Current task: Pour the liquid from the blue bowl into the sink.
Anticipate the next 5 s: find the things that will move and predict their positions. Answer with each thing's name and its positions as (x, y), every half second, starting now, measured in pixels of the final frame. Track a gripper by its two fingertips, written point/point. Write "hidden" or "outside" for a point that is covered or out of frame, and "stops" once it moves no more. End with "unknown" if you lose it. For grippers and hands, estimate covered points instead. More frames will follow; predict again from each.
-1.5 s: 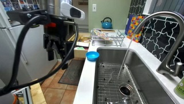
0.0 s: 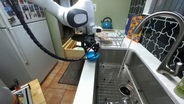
blue bowl: (93, 56) (92, 56) (92, 56) (94, 56) (101, 55) (105, 54) (108, 53) (114, 52) (119, 48) (121, 47) (123, 47)
gripper: (96, 56)/(86, 53) (99, 56)/(91, 53) (99, 59)/(94, 57) (99, 58)/(98, 57) (108, 54)/(108, 54) (113, 50)/(112, 51) (115, 49)/(114, 50) (118, 47)/(117, 47) (122, 40)/(122, 41) (123, 39)/(123, 40) (124, 40)/(124, 40)

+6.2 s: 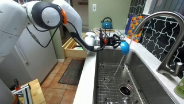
blue bowl: (125, 48) (125, 48) (125, 48) (125, 47) (123, 49) (120, 51) (121, 52) (123, 52) stops
gripper: (125, 41)/(125, 41) (125, 40)/(125, 41) (125, 41)/(125, 41) (125, 40)/(125, 41) (123, 42)/(123, 42) (121, 45)/(121, 45) (122, 45)/(122, 46) (124, 46)/(124, 46) stops

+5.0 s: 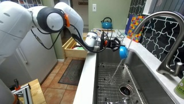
blue bowl: (124, 52) (124, 52) (124, 52) (124, 51) (124, 51) (124, 51) (123, 54) (120, 52) (118, 50) (113, 48) (105, 47)
gripper: (125, 46)/(125, 46) (125, 46)/(125, 46) (125, 46)/(125, 47) (125, 45)/(125, 46) (125, 45)/(125, 45) (125, 45)/(125, 45) (125, 49)/(125, 49) (123, 47)/(122, 47) (120, 44)/(120, 45) (119, 45)/(119, 45) (110, 45)/(110, 45)

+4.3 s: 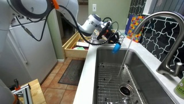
blue bowl: (116, 48) (108, 47) (101, 47) (97, 48) (95, 51) (93, 52) stops
gripper: (121, 44)/(120, 45) (114, 45)/(114, 45) (106, 46)/(106, 46) (102, 49)/(101, 49) (101, 52)/(100, 52) (98, 53)/(98, 53) (98, 54)/(97, 54) (102, 53)/(95, 51) (105, 48)/(96, 46) (110, 41)/(101, 40) (111, 35)/(104, 35)

